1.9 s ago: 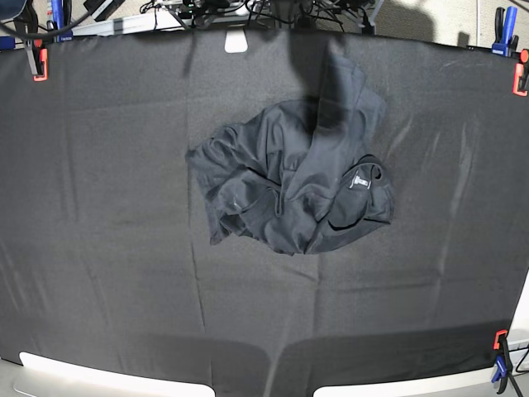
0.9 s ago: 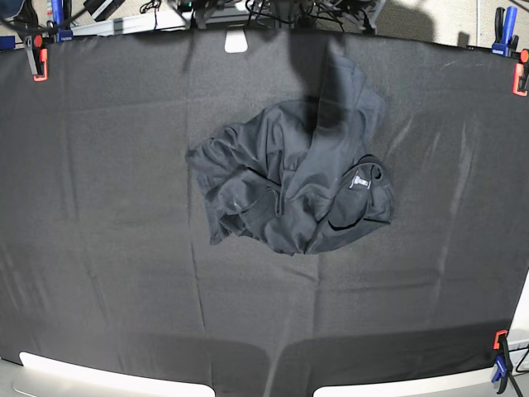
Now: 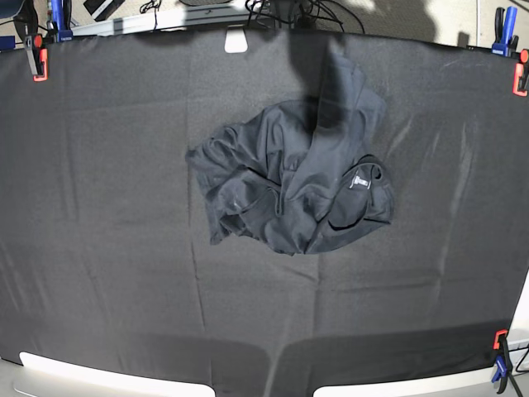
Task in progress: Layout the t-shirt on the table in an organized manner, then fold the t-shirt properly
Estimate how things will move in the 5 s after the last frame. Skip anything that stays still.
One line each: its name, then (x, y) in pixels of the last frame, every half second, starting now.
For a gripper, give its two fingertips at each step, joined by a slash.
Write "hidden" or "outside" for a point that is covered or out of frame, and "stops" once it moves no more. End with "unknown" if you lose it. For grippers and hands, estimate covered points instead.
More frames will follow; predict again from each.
robot's left gripper: outside (450, 45)/(436, 40) (452, 117)/(437, 109) (422, 169)/(407, 159) (377, 179)/(363, 171) (376, 179)/(375, 179) (429, 248)/(429, 248) (420, 211)/(398, 206) (396, 190)/(376, 184) (396, 174)/(379, 172) (390, 186)/(388, 185)
robot's right gripper: outside outside (216, 28)/(200, 43) (210, 88)/(193, 102) (208, 91)/(191, 105) (208, 91)/(191, 104) (205, 92)/(188, 105) (206, 92)/(189, 105) stops

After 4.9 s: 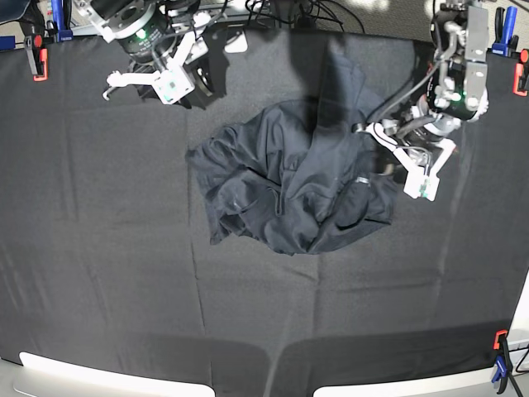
dark gray t-shirt: (296, 172) (311, 179) (320, 184) (319, 183) (318, 182) (314, 187) (302, 198) (283, 190) (262, 183) (231, 171) (205, 167)
robot's left gripper: (383, 176)/(381, 175) (435, 272)/(432, 271) (441, 268)/(439, 267) (438, 255)/(436, 254) (437, 247)/(435, 247) (441, 243)/(439, 243) (465, 193)/(463, 193) (423, 138)/(423, 138) (411, 162)/(408, 160) (399, 180)/(388, 174) (400, 186)/(389, 181)
robot's right gripper: (210, 90)/(193, 103) (210, 90)/(193, 103) (227, 109)/(194, 132) (252, 178)/(227, 204) (305, 226)/(286, 254) (321, 236)/(320, 238) (259, 322)/(258, 323) (210, 193)/(210, 194) (160, 132)/(159, 133) (63, 155)/(62, 155) (15, 152)/(14, 153)

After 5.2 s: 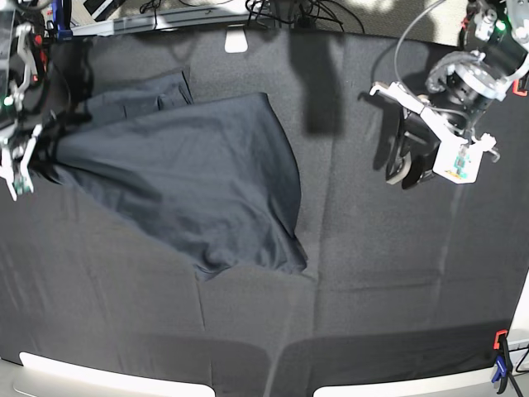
robot's left gripper: (400, 186)/(389, 181) (391, 185)/(376, 177) (390, 206)/(376, 200) (392, 213)/(378, 207) (353, 236)/(339, 229) (307, 251)/(295, 247) (268, 240)/(268, 240) (232, 261)/(231, 261) (303, 330)/(303, 330) (292, 255)/(271, 249) (274, 231)/(274, 231)
robot's right gripper: (16, 164)/(15, 164) (73, 188)/(52, 195) (105, 205)/(85, 212) (83, 214)/(62, 220) (142, 267)/(123, 273) (148, 263)/(129, 269) (145, 256)/(126, 263) (89, 253)/(70, 257) (69, 254)/(50, 257) stops

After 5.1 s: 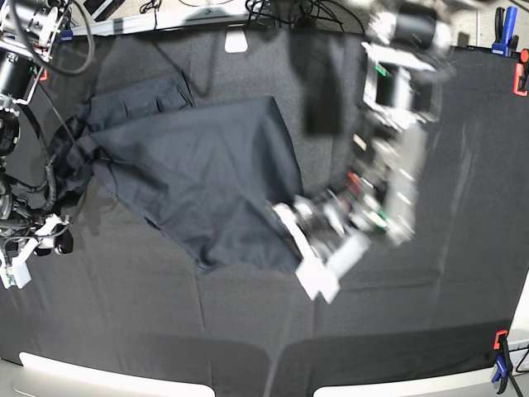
dark gray t-shirt: (193, 171) (225, 212) (242, 218) (246, 217) (246, 217) (246, 217) (246, 217) (248, 215) (285, 222) (333, 232) (339, 232)
robot's left gripper: (289, 244)/(288, 244) (305, 392)/(304, 392) (302, 291)/(301, 291) (245, 241)/(242, 239) (299, 309)/(281, 298) (344, 310)/(323, 304) (361, 299)/(341, 295) (344, 268)/(343, 267) (464, 301)/(463, 300) (527, 281)/(526, 281) outside/(513, 277)
robot's right gripper: (69, 251)/(51, 255) (70, 252)/(51, 255) (71, 253)/(53, 256) (73, 254)/(55, 258) (73, 255)/(55, 258) (90, 253)/(71, 256) (96, 250)/(78, 254) (96, 250)/(78, 254) (96, 250)/(78, 254) (100, 245)/(82, 249) (181, 228)/(164, 234)

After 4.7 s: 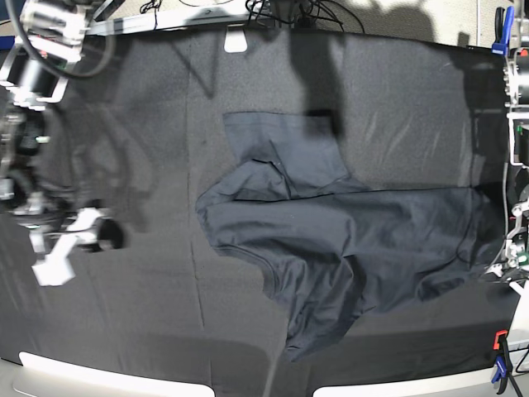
dark gray t-shirt: (339, 232) (339, 232) (339, 232) (339, 232) (329, 228) (303, 220) (230, 190) stops
robot's left gripper: outside/(519, 280) (518, 276)/(499, 278) (498, 279)/(479, 280) (497, 281)/(478, 282) (497, 280)/(478, 282) (490, 273)/(472, 274) (472, 272)/(454, 272) (472, 271)/(454, 271) (457, 232)/(441, 230) (482, 197)/(464, 194) (458, 166)/(441, 164)
robot's right gripper: (119, 246)/(101, 250) (218, 220)/(200, 226) (226, 211)/(207, 215) (192, 210)/(172, 212) (219, 213)/(217, 213) (134, 206)/(133, 206) (29, 156)/(28, 156) (49, 177)/(30, 178) (44, 198)/(25, 199) stops

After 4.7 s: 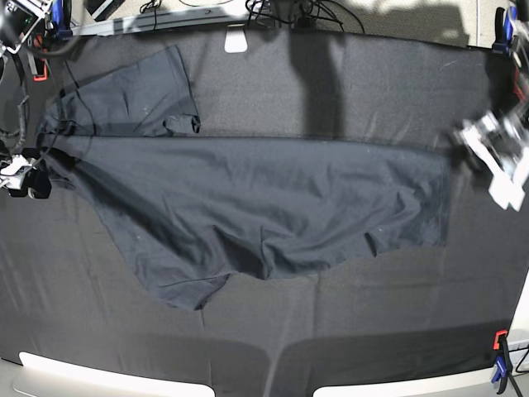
dark gray t-shirt: (228, 189) (228, 189) (228, 189) (225, 190) (210, 196) (208, 203) stops
robot's left gripper: (466, 169)/(449, 164) (456, 168)/(438, 167) (448, 165)/(431, 166) (406, 230)/(405, 230) (336, 311)/(335, 311) (341, 351)/(340, 351) (339, 352)/(318, 355) (382, 286)/(365, 285) (400, 206)/(381, 205) (368, 200)/(350, 202) (372, 194)/(372, 194)
robot's right gripper: (44, 198)/(25, 199) (44, 198)/(25, 199) (44, 198)/(25, 199) (44, 198)/(25, 199) (44, 198)/(25, 199) (44, 198)/(25, 199) (58, 195)/(39, 195) stops

